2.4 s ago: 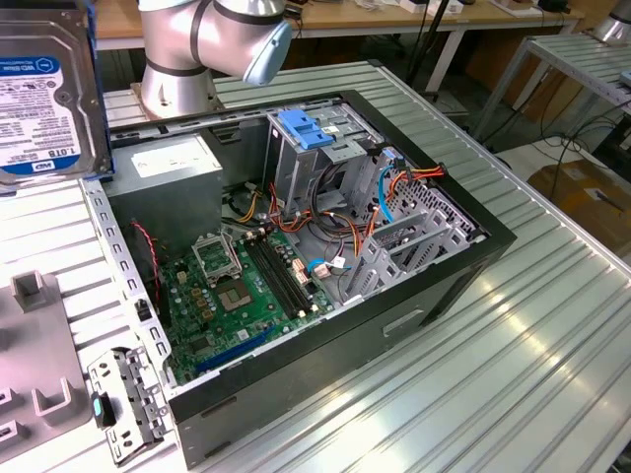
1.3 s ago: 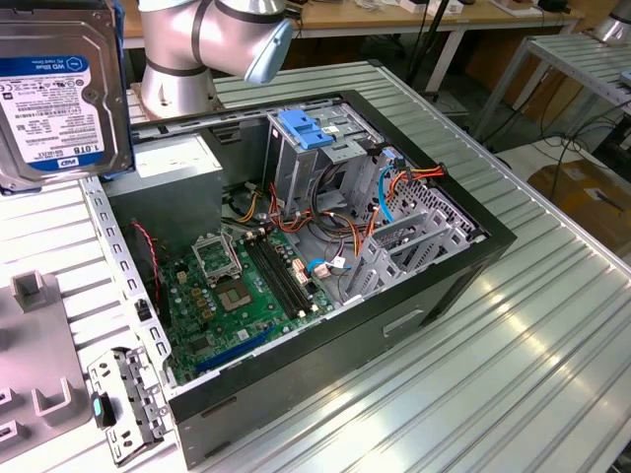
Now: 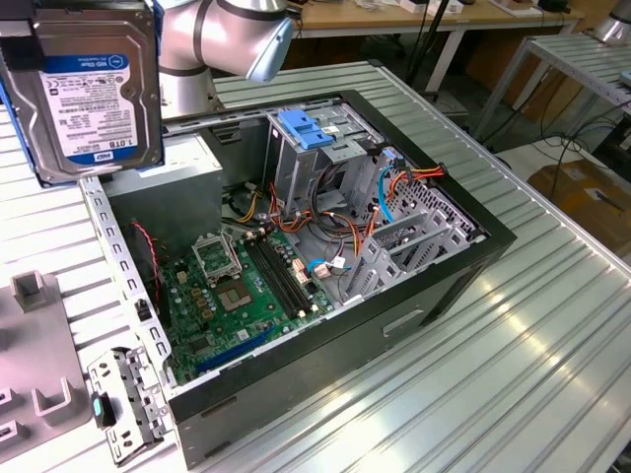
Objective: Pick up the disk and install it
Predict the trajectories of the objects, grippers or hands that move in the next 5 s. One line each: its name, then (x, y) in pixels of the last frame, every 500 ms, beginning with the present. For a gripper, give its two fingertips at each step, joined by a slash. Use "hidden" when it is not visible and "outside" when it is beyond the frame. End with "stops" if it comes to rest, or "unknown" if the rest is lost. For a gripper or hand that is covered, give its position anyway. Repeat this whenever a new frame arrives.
hard disk in blue caddy: (87, 94) (105, 92) (123, 90) (140, 89) (158, 88) (175, 86) (189, 85) (201, 84) (215, 82) (220, 82) (220, 82)
gripper: (29, 53)/(36, 74) (49, 51)/(57, 72) (75, 49)/(84, 69) (94, 48)/(104, 67) (113, 46)/(123, 65) (133, 45)/(144, 63) (148, 44)/(159, 62) (164, 43)/(176, 61) (179, 42)/(191, 59) stops

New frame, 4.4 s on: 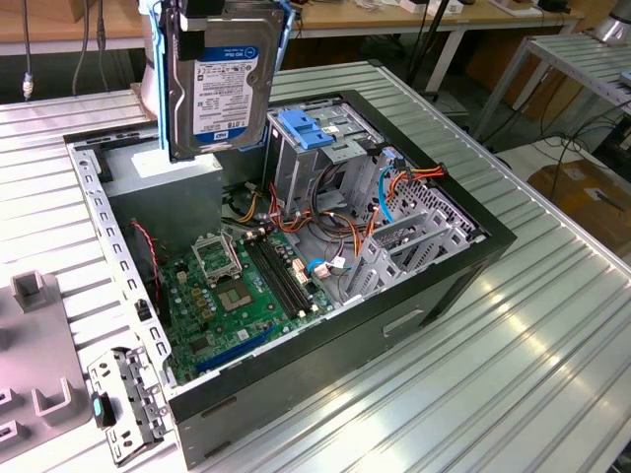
hard disk in blue caddy: (220, 82) (220, 82) (221, 83) (222, 85) (224, 87) (227, 91) (232, 96) (237, 102) (243, 108) (250, 119) (258, 129)
gripper: (181, 42)/(193, 59) (181, 42)/(194, 59) (181, 42)/(194, 59) (182, 42)/(194, 59) (185, 46)/(197, 64) (189, 51)/(201, 69) (193, 56)/(206, 74) (198, 63)/(211, 82) (205, 71)/(219, 91) (212, 81)/(227, 101) (222, 93)/(237, 115)

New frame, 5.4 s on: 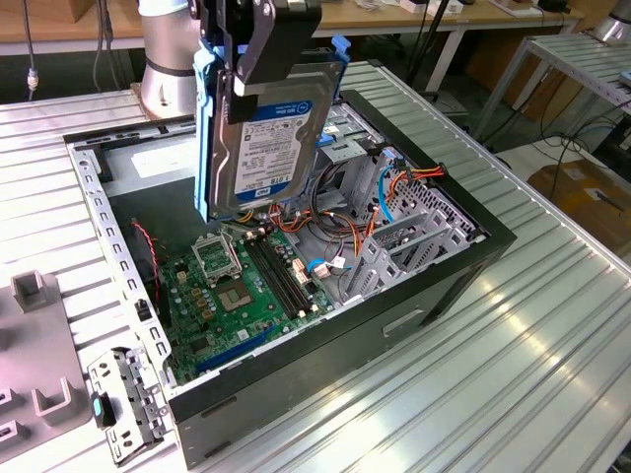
hard disk in blue caddy: (265, 136) (277, 136) (291, 135) (294, 136) (298, 138) (302, 140) (309, 144) (321, 151) (333, 151) (345, 150) (355, 149)
gripper: (229, 98)/(245, 120) (246, 98)/(262, 119) (260, 97)/(276, 118) (262, 98)/(279, 120) (265, 101)/(282, 122) (267, 101)/(284, 122) (274, 111)/(292, 132) (290, 114)/(308, 136) (307, 114)/(325, 136) (324, 114)/(342, 134) (331, 113)/(349, 133)

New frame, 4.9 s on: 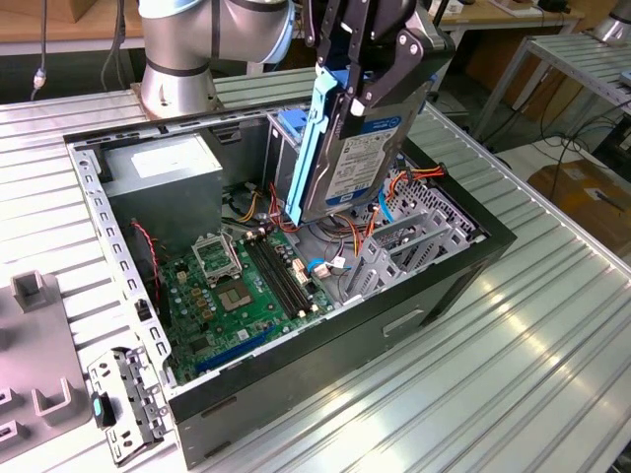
hard disk in blue caddy: (355, 149) (357, 148) (358, 148) (359, 148) (370, 149) (382, 151) (393, 152) (404, 154) (408, 158) (412, 162) (416, 165)
gripper: (331, 113)/(349, 133) (333, 113)/(352, 133) (334, 113)/(352, 133) (335, 113)/(353, 134) (339, 119)/(358, 139) (354, 120)/(373, 140) (372, 119)/(391, 139) (392, 119)/(411, 138) (401, 123)/(420, 141) (407, 130)/(425, 148) (412, 137)/(431, 156)

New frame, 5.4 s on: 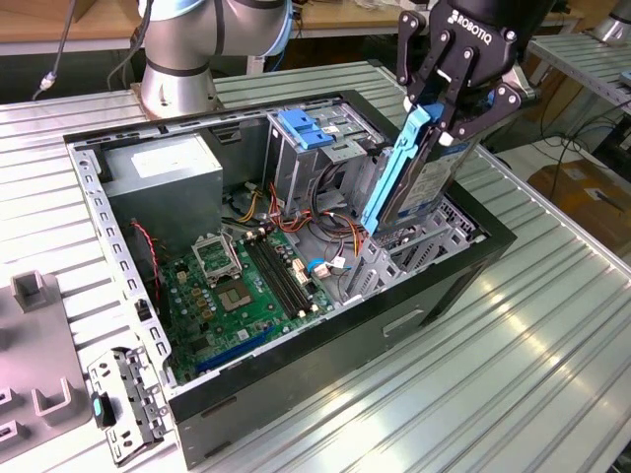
hard disk in blue caddy: (419, 169) (419, 169) (423, 173) (427, 176) (431, 177) (431, 180) (431, 183) (432, 186) (432, 186) (426, 198) (394, 258)
gripper: (412, 138)/(431, 156) (412, 138)/(431, 156) (415, 141)/(434, 160) (422, 143)/(441, 160) (425, 145)/(443, 163) (426, 149)/(444, 167) (426, 153)/(444, 170) (426, 155)/(444, 173) (426, 155)/(444, 173) (426, 155)/(444, 173) (420, 154)/(447, 180)

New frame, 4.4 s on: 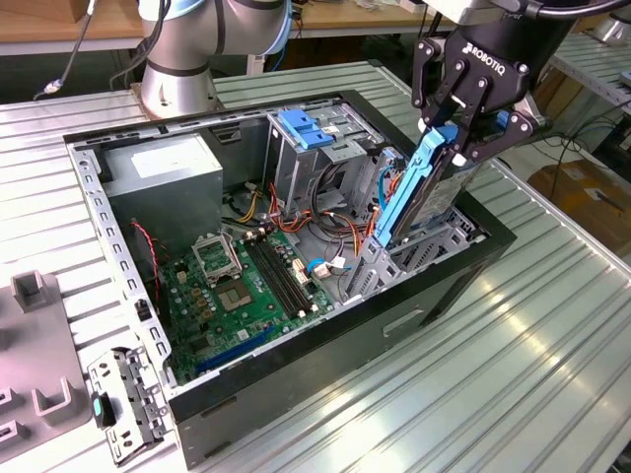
hard disk in blue caddy: (432, 186) (401, 246) (394, 258) stops
gripper: (426, 155)/(444, 173) (421, 153)/(448, 179) (417, 161)/(442, 188) (417, 174)/(433, 191) (420, 189)/(422, 190) (419, 192)/(420, 192) (417, 197)/(417, 197) (411, 208)/(411, 208) stops

